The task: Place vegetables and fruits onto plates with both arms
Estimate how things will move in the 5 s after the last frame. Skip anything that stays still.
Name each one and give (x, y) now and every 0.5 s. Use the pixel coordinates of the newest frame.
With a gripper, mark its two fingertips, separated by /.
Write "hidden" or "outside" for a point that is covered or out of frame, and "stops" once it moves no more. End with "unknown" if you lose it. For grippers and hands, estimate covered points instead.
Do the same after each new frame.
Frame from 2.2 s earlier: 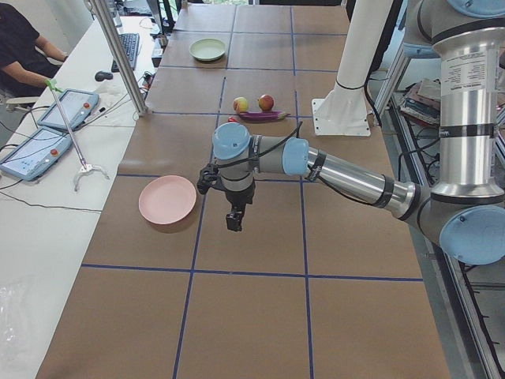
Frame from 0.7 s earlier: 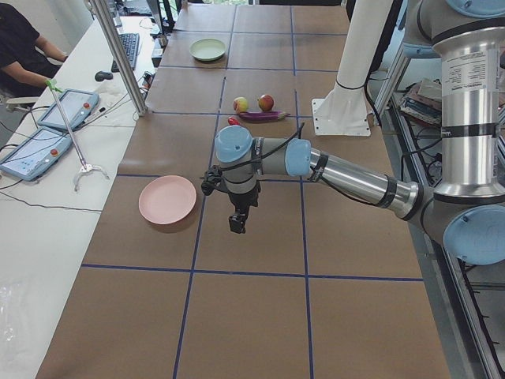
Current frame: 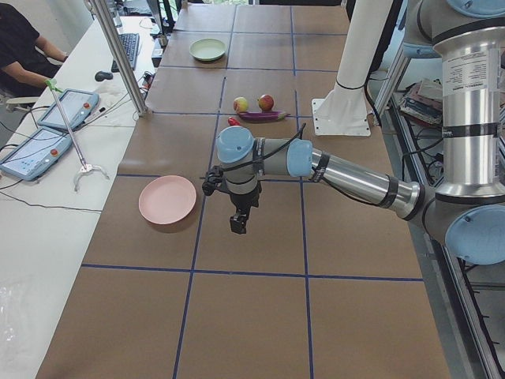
yellow peach: (241, 104) (241, 104) (241, 104) (241, 104) (241, 104) (241, 104) (241, 104) (241, 104) (240, 104) (238, 102) (229, 81)
robot's left gripper: (244, 232)/(255, 208) (244, 232)/(256, 208) (244, 230)/(256, 206) (244, 226)/(256, 203) (244, 225)/(256, 202) (244, 225)/(256, 201) (244, 223)/(256, 200) (244, 223)/(256, 200) (244, 223)/(256, 200) (244, 223)/(256, 199) (244, 212)/(254, 188)
robot's right gripper: outside outside (262, 5)/outside (250, 27)/(247, 22) (244, 66)/(244, 60) (237, 90)/(240, 83) (240, 100)/(243, 91) (239, 107)/(242, 98) (241, 111)/(243, 102) (239, 108)/(242, 101) (225, 79)/(228, 73)

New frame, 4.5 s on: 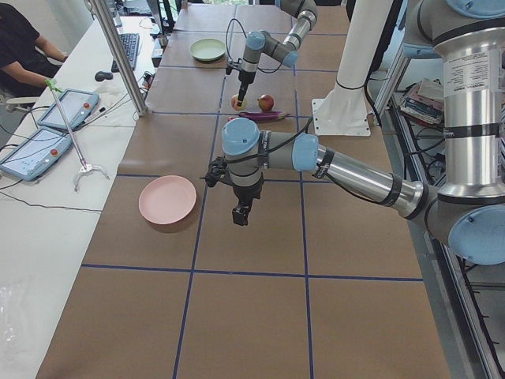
yellow peach: (238, 103) (230, 82) (221, 61) (213, 42) (216, 43) (218, 45) (220, 46) (218, 48) (216, 49) stops
red chili pepper: (239, 130) hidden hidden hidden hidden hidden (237, 130) (227, 130) (217, 131) (205, 140) (190, 165)
robot's left gripper: (244, 223)/(256, 199) (244, 212)/(254, 188) (238, 180)/(247, 159) (248, 142)/(254, 124) (244, 132)/(250, 118) (238, 133)/(247, 121) (234, 132)/(243, 122) (233, 132)/(239, 126) (224, 128)/(227, 125) (197, 142)/(200, 137) (171, 181)/(172, 176)
robot's right gripper: (239, 109)/(242, 101) (225, 80)/(229, 74) (216, 51)/(219, 45) (212, 39)/(215, 32) (214, 39)/(217, 30) (220, 33)/(222, 27) (226, 30)/(228, 24) (230, 29)/(232, 23) (234, 35)/(237, 31) (245, 58)/(250, 54) (257, 82)/(263, 77)

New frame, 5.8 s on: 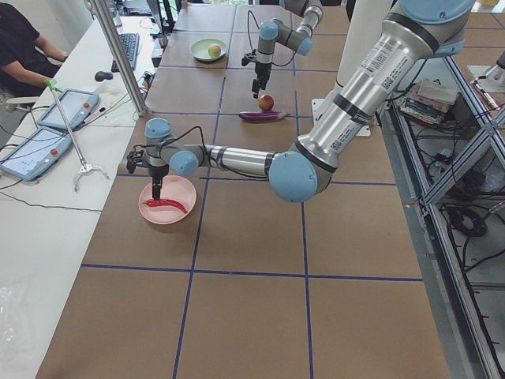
red apple: (266, 103) (266, 103) (265, 102) (250, 85) (228, 61) (208, 39) (208, 41) (207, 43) stops
purple eggplant: (263, 116) (263, 116) (263, 116) (263, 116) (263, 116) (262, 116) (252, 111) (243, 106) (230, 107) (201, 137) (181, 160)
robot's left gripper: (158, 199)/(160, 184) (156, 192)/(158, 175) (172, 166)/(171, 149) (212, 141)/(211, 125) (240, 127)/(238, 111) (255, 123)/(254, 109) (258, 123)/(258, 113) (254, 105)/(254, 99) (224, 111)/(224, 104) (187, 146)/(187, 140) (161, 181)/(162, 175)
robot's right gripper: (256, 100)/(263, 92) (260, 107)/(267, 98) (263, 109)/(269, 101) (250, 93)/(256, 87) (224, 61)/(230, 56) (207, 45)/(212, 38) (200, 41)/(205, 34) (204, 46)/(209, 39) (204, 48)/(210, 39) (215, 40)/(219, 33) (245, 46)/(249, 39)

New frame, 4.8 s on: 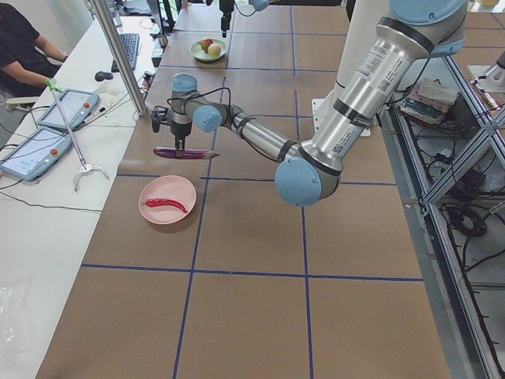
purple eggplant: (185, 154) (177, 167) (170, 181) (163, 193) stops
robot's left gripper: (171, 167)/(171, 162) (157, 188)/(158, 183) (155, 194)/(157, 181) (154, 188)/(157, 171) (182, 181)/(185, 160) (219, 186)/(223, 163) (221, 213)/(231, 189) (226, 238)/(237, 213) (239, 253)/(247, 227) (252, 262)/(258, 235) (255, 268)/(260, 241)
robot's right gripper: (234, 41)/(238, 34) (250, 51)/(254, 44) (252, 53)/(255, 45) (249, 45)/(252, 38) (242, 19)/(246, 13) (251, 3)/outside (258, 1)/outside (263, 0)/outside (267, 0)/outside stops

